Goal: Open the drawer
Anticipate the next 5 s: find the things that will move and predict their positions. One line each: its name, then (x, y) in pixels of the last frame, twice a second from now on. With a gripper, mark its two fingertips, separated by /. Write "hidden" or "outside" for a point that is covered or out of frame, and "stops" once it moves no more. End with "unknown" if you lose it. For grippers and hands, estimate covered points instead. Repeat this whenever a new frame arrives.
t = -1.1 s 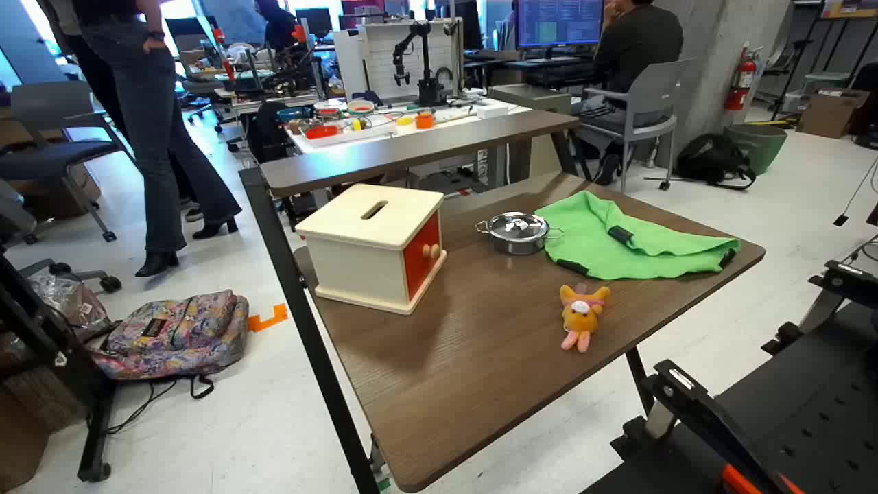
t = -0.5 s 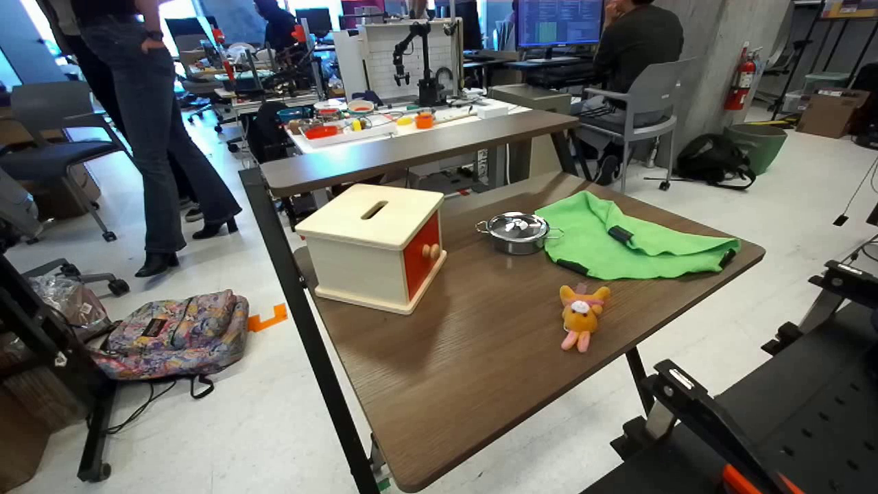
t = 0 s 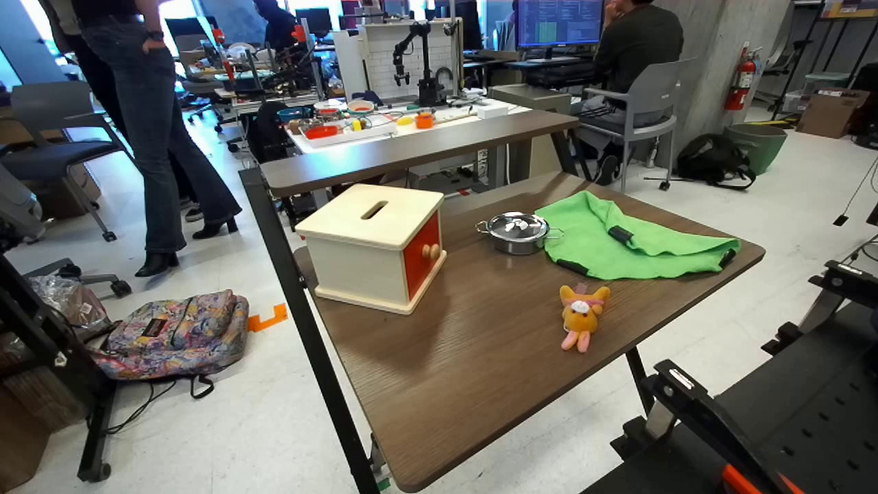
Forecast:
gripper: outside outside (687, 108)/(610, 122) (577, 222)/(515, 228) (571, 225)/(510, 231) (592, 222)/(542, 238) (575, 224)/(539, 254) (533, 233)/(504, 269) (493, 246)/(464, 280) (455, 244)/(423, 276) (445, 250)/(419, 277)

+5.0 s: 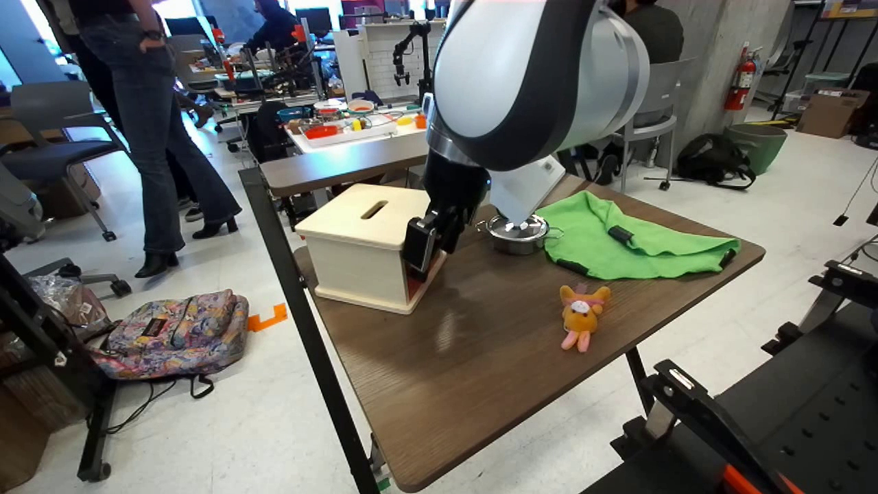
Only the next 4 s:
wooden drawer with red front: (383, 246) (383, 246) (383, 246) (386, 246) (401, 250) (416, 253) (428, 256) (432, 257) (437, 259)
gripper: (445, 250)/(419, 277) (438, 258)/(429, 267) (438, 258)/(429, 267) (443, 259)/(434, 267) (458, 261)/(449, 269) (477, 263)/(468, 272) (490, 264)/(481, 273) (497, 266)/(489, 275) (515, 265)/(496, 284)

